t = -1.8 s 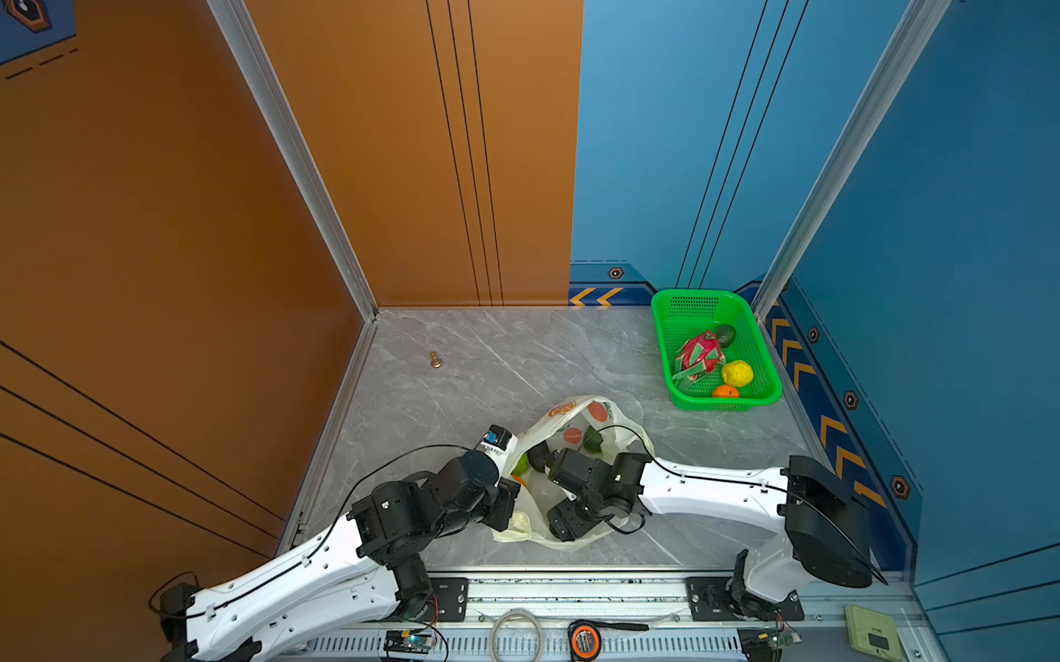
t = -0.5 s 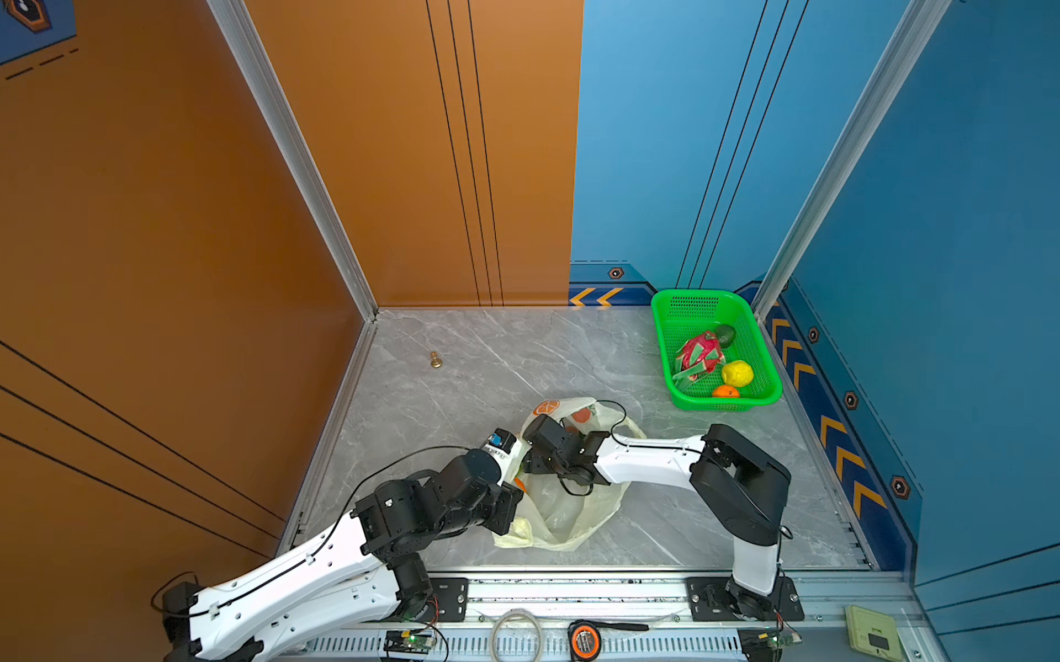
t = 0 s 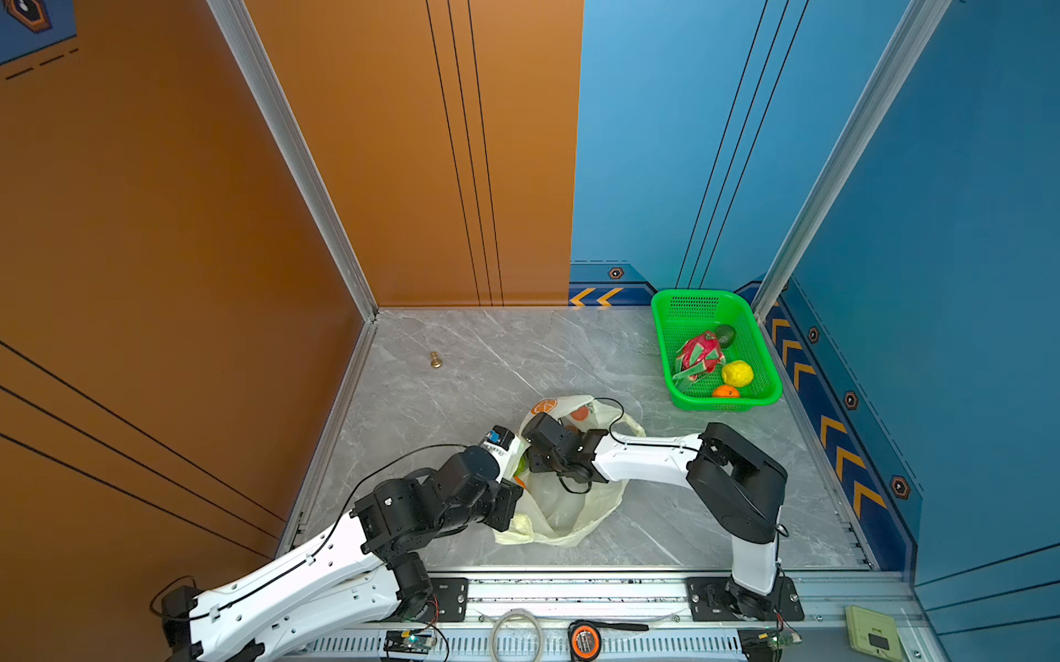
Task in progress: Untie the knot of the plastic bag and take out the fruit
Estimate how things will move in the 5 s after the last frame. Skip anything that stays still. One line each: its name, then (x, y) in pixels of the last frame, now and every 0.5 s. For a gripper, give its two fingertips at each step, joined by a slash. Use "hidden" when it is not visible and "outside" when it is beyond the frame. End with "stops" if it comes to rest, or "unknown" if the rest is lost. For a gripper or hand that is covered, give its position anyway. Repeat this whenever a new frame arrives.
black avocado: (535, 452) (545, 445) (562, 424) (615, 377) (673, 333) (674, 325) (673, 326) (672, 333) stops
robot's right gripper: (531, 451)/(550, 451) (536, 448)/(556, 447) (548, 450)/(569, 447) (598, 377)/(617, 380) (668, 330)/(686, 339) (668, 315)/(685, 321) (665, 326)/(692, 334) (667, 319)/(704, 330) (613, 339)/(654, 343) (549, 417)/(590, 409) (541, 484)/(579, 471)

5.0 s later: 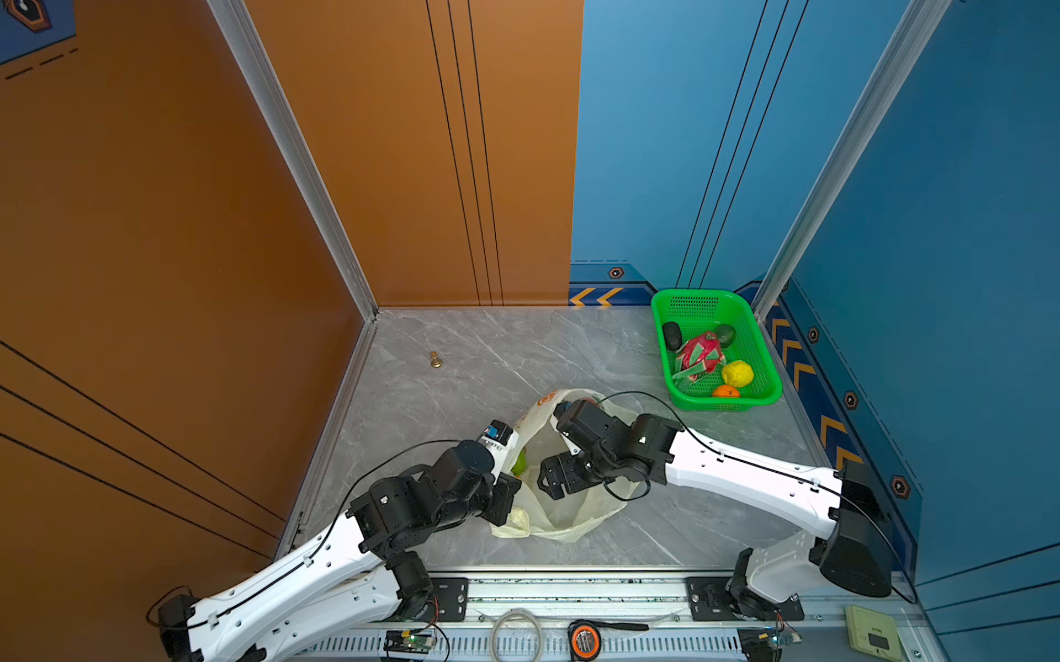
robot's left gripper: (524, 484)/(524, 484) (523, 492)/(523, 492) (519, 502)/(519, 502) (518, 503)/(518, 503) (518, 504)/(518, 504) (518, 503)/(518, 503) (517, 503)/(517, 503) (517, 502)/(517, 502) (512, 507)/(512, 507) (511, 508)/(511, 508) (515, 498)/(515, 498)
robot's right gripper: (541, 483)/(579, 471) (527, 490)/(562, 481) (506, 489)/(544, 482) (505, 502)/(542, 494) (520, 486)/(559, 479) (517, 481)/(556, 475) (499, 472)/(536, 467) (502, 478)/(539, 472) (502, 487)/(538, 478) (508, 488)/(536, 480) (513, 481)/(540, 473)

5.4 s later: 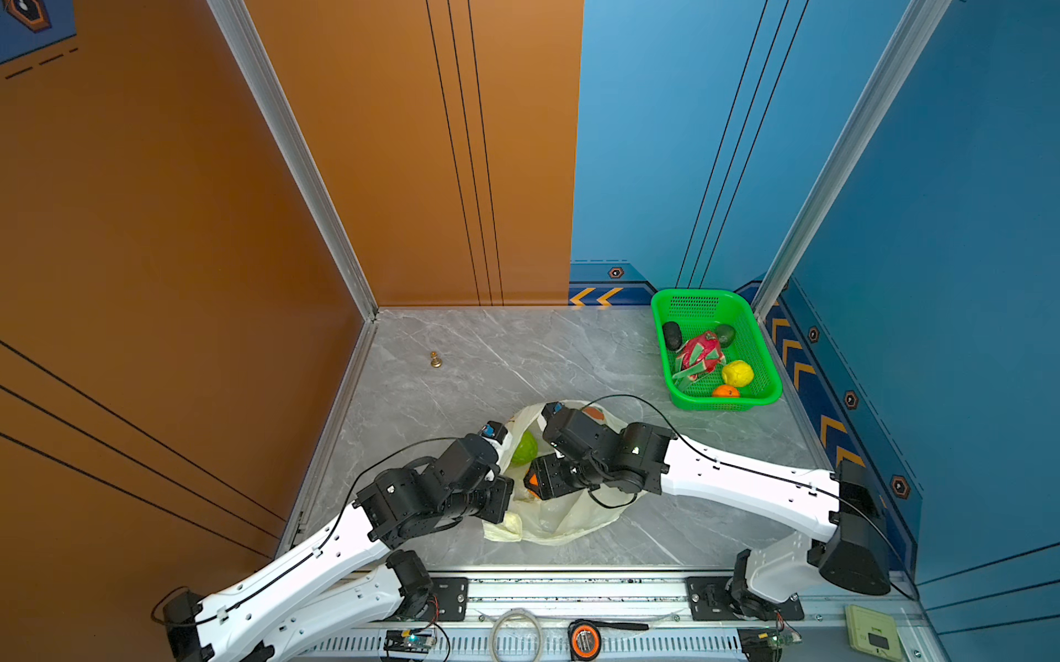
large orange: (538, 482) (618, 402) (684, 360) (709, 378) (699, 388) (694, 389) hidden (694, 389) stops
robot's right gripper: (529, 482)/(557, 474) (588, 393)/(613, 398) (682, 345)/(706, 358) (704, 360)/(731, 374) (702, 361)/(735, 375) (655, 345)/(691, 354) (583, 382)/(618, 381) (549, 471)/(584, 453) (546, 503)/(576, 481) (527, 466)/(558, 458) (511, 455)/(544, 455)

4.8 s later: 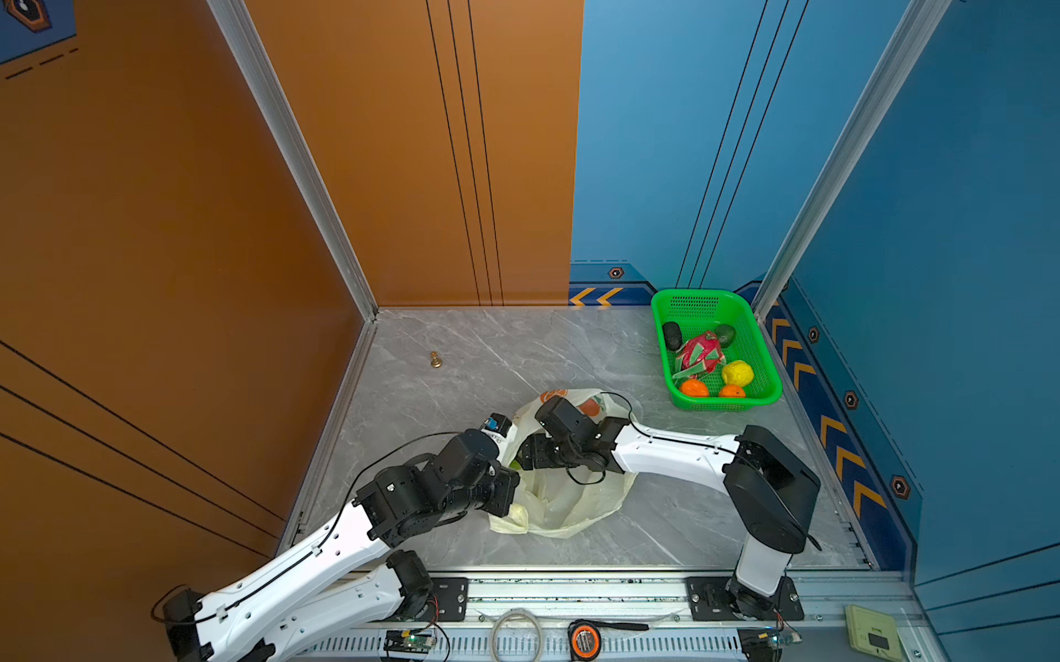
light green round fruit: (520, 453) hidden hidden (535, 452) (546, 459) (565, 442) (588, 381) (677, 339) (724, 334) (733, 346) (731, 349)
robot's right gripper: (517, 455)/(549, 454) (505, 452)/(539, 452) (512, 449)/(539, 449) (519, 452)/(546, 451) (541, 469)/(569, 467) (552, 465)/(581, 460) (581, 386)/(608, 390) (666, 333)/(689, 347) (721, 322)/(742, 338) (725, 327)/(755, 346) (715, 330)/(750, 350)

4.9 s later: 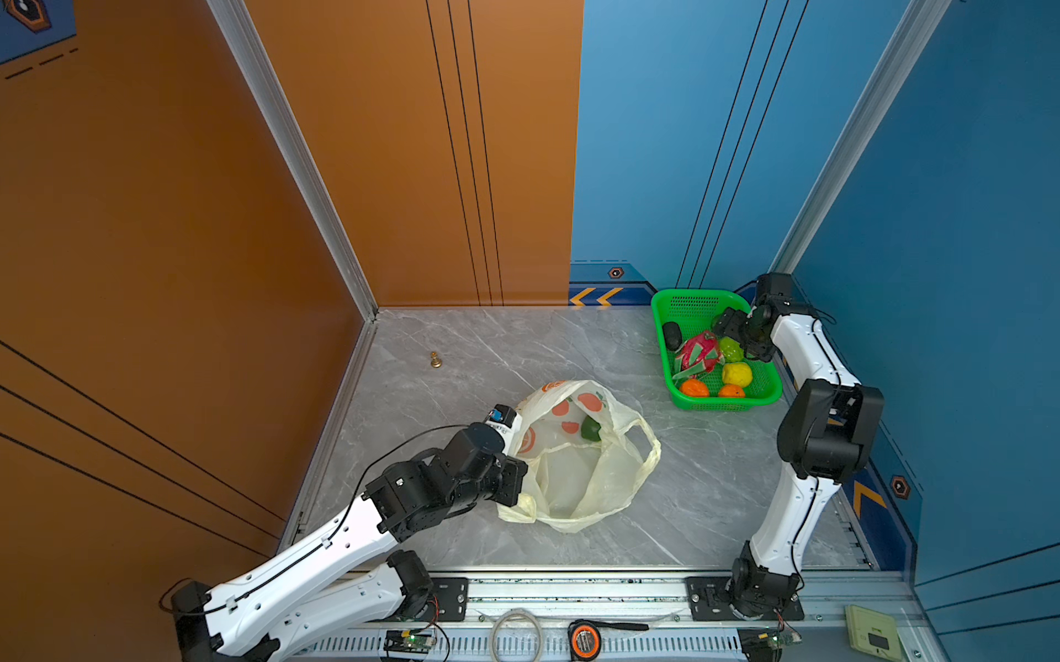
robot's left gripper: (530, 469)/(530, 469) (533, 468)/(533, 468) (536, 467)/(536, 467) (536, 466)/(536, 466) (540, 465)/(540, 465) (549, 488)/(549, 488) (548, 496)/(549, 496) (553, 502)/(553, 502) (550, 503)/(550, 503) (547, 501)/(547, 501) (537, 495)/(537, 495)
robot's right gripper: (718, 329)/(752, 349) (670, 334)/(709, 349) (594, 392)/(637, 396) (566, 461)/(609, 453) (553, 467)/(589, 461) (557, 429)/(590, 431) (573, 422)/(607, 427) (574, 417)/(608, 422) (574, 414)/(598, 417) (556, 423)/(579, 424) (542, 445)/(565, 443)

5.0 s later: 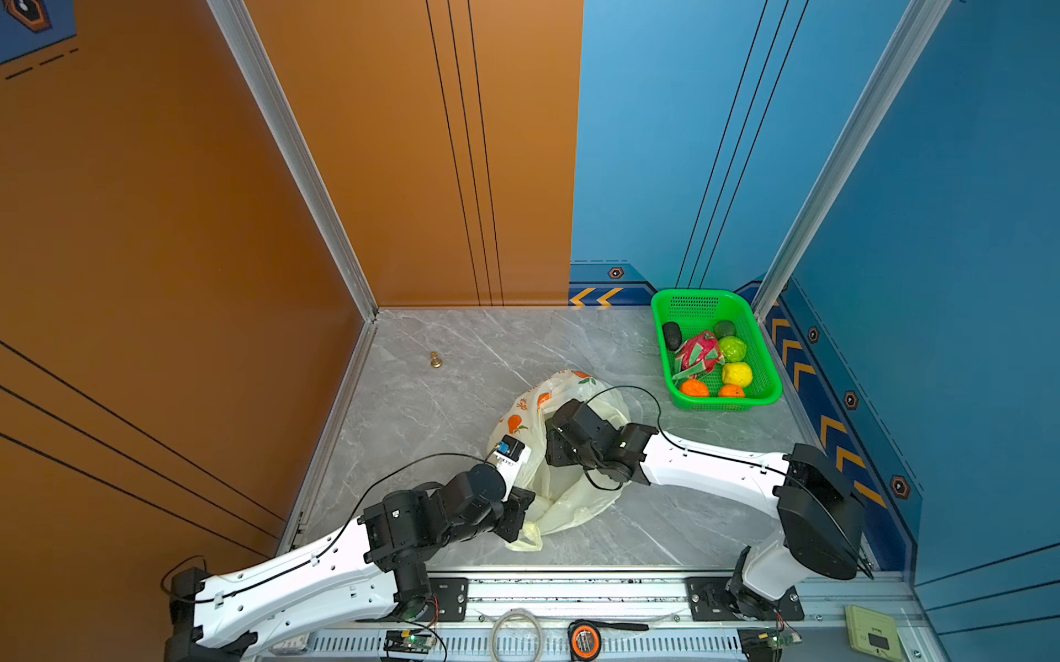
dark green avocado: hidden (552, 460) (548, 470) (544, 473) (557, 429) (623, 362) (676, 332) (687, 321) (691, 314) (691, 319) (692, 324)
robot's left gripper: (538, 496)/(538, 496) (529, 483)/(529, 483) (525, 471)/(525, 471) (526, 466)/(526, 466) (523, 470)/(523, 470) (516, 475)/(516, 475) (515, 478)/(515, 478) (511, 479)/(511, 479) (507, 477)/(507, 477) (504, 475)/(504, 475) (509, 467)/(509, 467)
robot's right gripper: (543, 443)/(566, 441) (543, 469)/(567, 463) (540, 483)/(564, 475) (533, 490)/(557, 481) (546, 444)/(570, 438) (609, 366)/(631, 371) (670, 330)/(690, 341) (682, 301)/(700, 312) (682, 310)/(703, 322) (682, 312)/(711, 326) (688, 316)/(720, 331)

